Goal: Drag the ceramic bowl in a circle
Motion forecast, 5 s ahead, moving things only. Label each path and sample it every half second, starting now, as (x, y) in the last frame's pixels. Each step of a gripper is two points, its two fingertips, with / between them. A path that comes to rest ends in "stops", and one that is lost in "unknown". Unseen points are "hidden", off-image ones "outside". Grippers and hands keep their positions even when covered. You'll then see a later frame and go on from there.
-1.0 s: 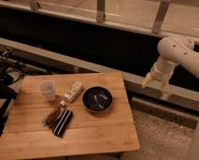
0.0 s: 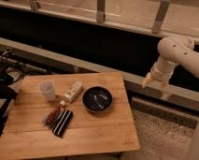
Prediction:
robot's right gripper: (143, 87)/(162, 89) (143, 87)/(162, 89) (142, 87)/(162, 89) (130, 87)/(157, 89) (125, 85)/(152, 86) (123, 84)/(149, 85) (121, 84)/(147, 84) (118, 84)/(144, 83) (116, 84)/(141, 83) (114, 85)/(138, 83) (112, 86)/(136, 83)

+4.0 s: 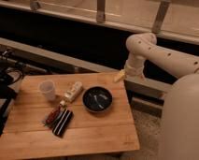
robot's right gripper: (116, 84)/(141, 83) (114, 85)/(138, 83) (112, 86)/(136, 83) (110, 87)/(134, 83) (109, 87)/(132, 83) (108, 88)/(131, 83) (107, 89)/(130, 83) (107, 89)/(129, 83) (106, 90)/(128, 83) (105, 89)/(127, 83) (104, 89)/(126, 83)

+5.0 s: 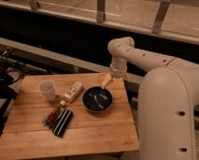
robot's right gripper: (104, 89)/(126, 83) (104, 89)/(125, 82) (103, 89)/(125, 82) (103, 89)/(124, 82) (102, 89)/(123, 82) (101, 90)/(122, 83) (101, 91)/(122, 84) (100, 91)/(121, 84) stops

